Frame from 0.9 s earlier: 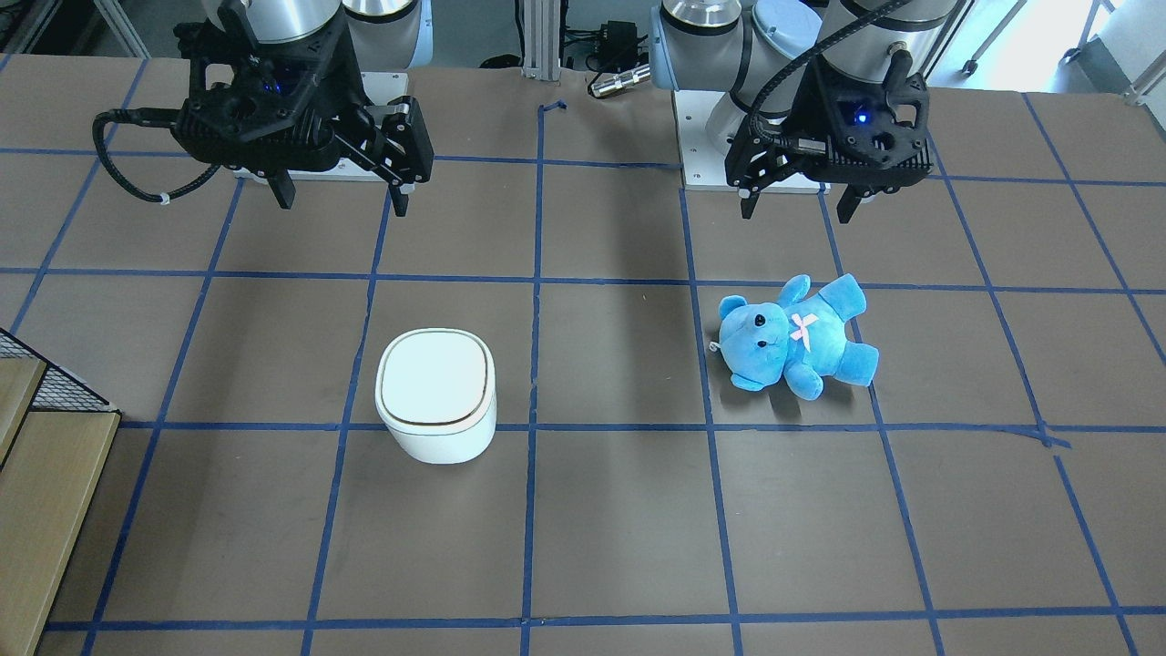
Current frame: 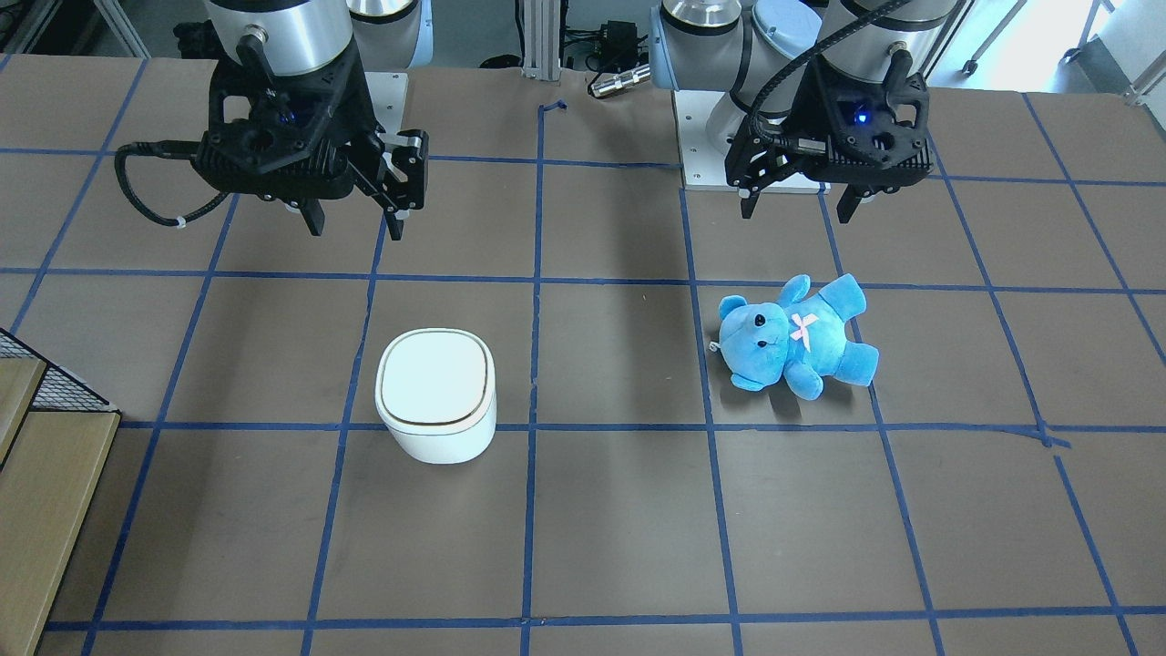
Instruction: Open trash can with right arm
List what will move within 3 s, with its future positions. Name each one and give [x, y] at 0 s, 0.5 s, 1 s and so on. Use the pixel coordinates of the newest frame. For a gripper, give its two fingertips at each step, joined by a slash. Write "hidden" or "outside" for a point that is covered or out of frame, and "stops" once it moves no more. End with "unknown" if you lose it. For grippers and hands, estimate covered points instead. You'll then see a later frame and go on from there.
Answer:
white trash can lid: [434, 374] [434, 374] [434, 374] [440, 369] [449, 363] stops
robot's right gripper: [401, 231]/[312, 225] [393, 325]/[391, 325] [407, 365]/[407, 365] [409, 368]/[409, 368] [409, 363]/[400, 362] [398, 296]/[328, 291] [377, 243]/[272, 235]

